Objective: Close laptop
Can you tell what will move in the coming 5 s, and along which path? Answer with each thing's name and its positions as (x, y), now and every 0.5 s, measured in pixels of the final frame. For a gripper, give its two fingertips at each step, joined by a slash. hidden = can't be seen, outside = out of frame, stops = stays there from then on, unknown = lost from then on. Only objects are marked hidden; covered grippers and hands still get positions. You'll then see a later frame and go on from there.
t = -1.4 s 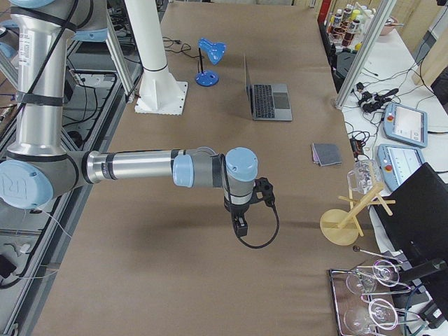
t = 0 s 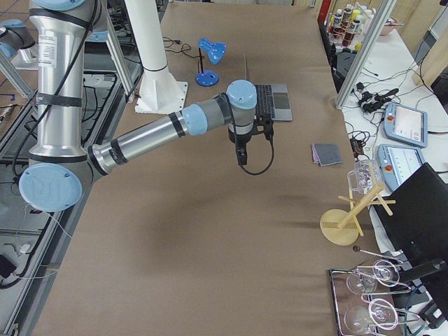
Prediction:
robot's left gripper: outside (240, 15)/(242, 18) (233, 40)/(235, 43) (232, 54)/(232, 54) (233, 57)/(233, 57) (233, 59)/(233, 59) (241, 59)/(241, 59) (245, 60)/(245, 60) (249, 61)/(249, 61) (261, 61)/(261, 61) (274, 69)/(274, 69)
robot's right gripper: (238, 144)/(241, 164) (239, 102)/(240, 120) (232, 92)/(231, 100) (232, 94)/(232, 94) (235, 95)/(235, 95) (236, 94)/(236, 94) (239, 91)/(239, 91) (247, 89)/(247, 89) (255, 86)/(255, 86) (264, 87)/(264, 87) (274, 89)/(274, 89)

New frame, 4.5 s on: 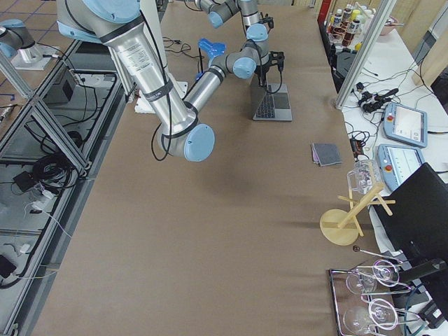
robot's left gripper: (261, 62)/(261, 62) (274, 69)/(274, 69) (280, 73)/(280, 73) (282, 79)/(282, 79) (285, 82)/(285, 82) (286, 80)/(286, 80) (272, 50)/(272, 50) (256, 10)/(256, 10) outside outside outside
robot's right gripper: (264, 87)/(264, 87) (274, 89)/(274, 89) (285, 96)/(285, 96) (289, 101)/(289, 101) (288, 109)/(288, 109) (288, 106)/(288, 106) (293, 117)/(293, 117) (284, 154)/(284, 154) (261, 208)/(261, 208) (253, 218)/(253, 218) (250, 215)/(252, 223)

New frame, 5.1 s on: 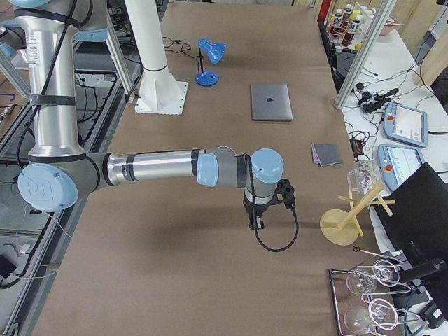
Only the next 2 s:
robot's right gripper: (250, 214)/(252, 224) (248, 207)/(253, 230) (246, 208)/(252, 232) stops

